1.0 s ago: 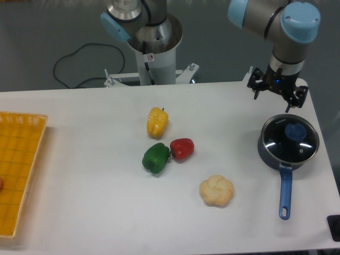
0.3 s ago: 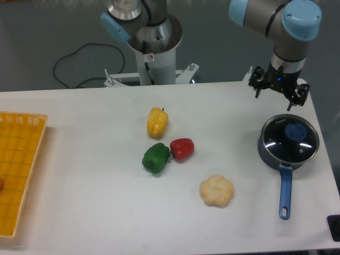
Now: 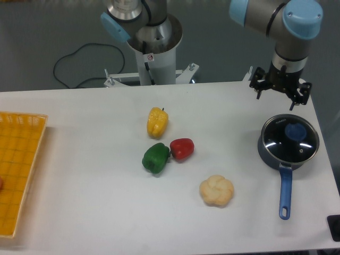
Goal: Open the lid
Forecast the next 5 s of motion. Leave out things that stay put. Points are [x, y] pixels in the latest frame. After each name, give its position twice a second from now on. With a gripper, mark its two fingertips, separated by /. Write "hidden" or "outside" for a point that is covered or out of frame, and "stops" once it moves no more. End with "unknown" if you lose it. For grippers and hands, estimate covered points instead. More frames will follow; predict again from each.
gripper: [289, 108]/[258, 99] [298, 108]/[267, 104] [306, 114]/[275, 114] [315, 124]/[284, 126] [314, 129]/[284, 131] [313, 132]/[283, 135] [309, 134]/[281, 136] [304, 137]/[280, 140] [304, 137]/[280, 139] [303, 134]/[278, 136] [302, 133]/[280, 136]

